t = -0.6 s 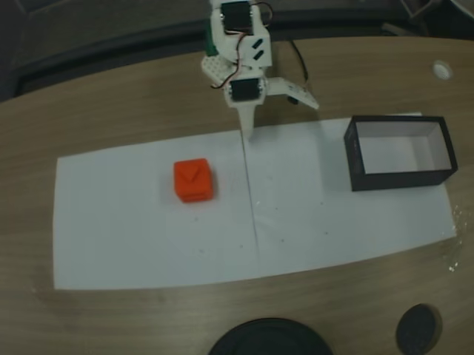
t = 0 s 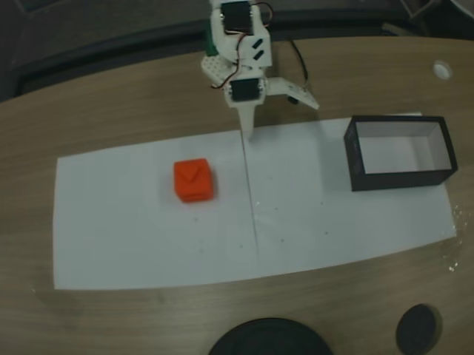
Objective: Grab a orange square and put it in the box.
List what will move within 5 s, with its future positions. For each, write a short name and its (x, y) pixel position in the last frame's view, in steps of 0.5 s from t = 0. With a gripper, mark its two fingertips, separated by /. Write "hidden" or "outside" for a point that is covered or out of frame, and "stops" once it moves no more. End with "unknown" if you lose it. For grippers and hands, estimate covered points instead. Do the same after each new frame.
orange cube: (193, 180) (193, 180) (193, 180) (193, 180) (195, 180) (234, 158) (373, 86) (406, 104) (408, 137) (403, 157) (402, 156)
gripper: (250, 147)/(250, 147) (251, 152)/(251, 152) (210, 136)/(214, 138) (197, 162)/(207, 134) (189, 185)/(200, 149) (207, 192)/(209, 173) (397, 89)/(379, 86) (428, 114)/(409, 107) (429, 140)/(413, 132) (414, 151)/(383, 130) (314, 99)/(313, 99)

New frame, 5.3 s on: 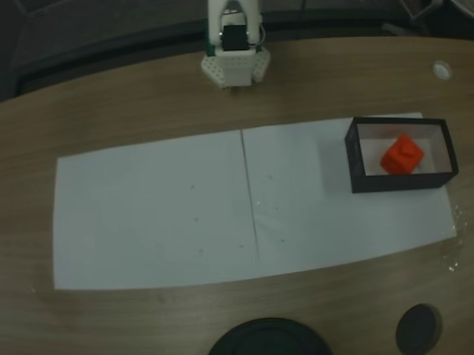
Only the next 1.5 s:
gripper: outside outside outside (238, 113)/(238, 113)

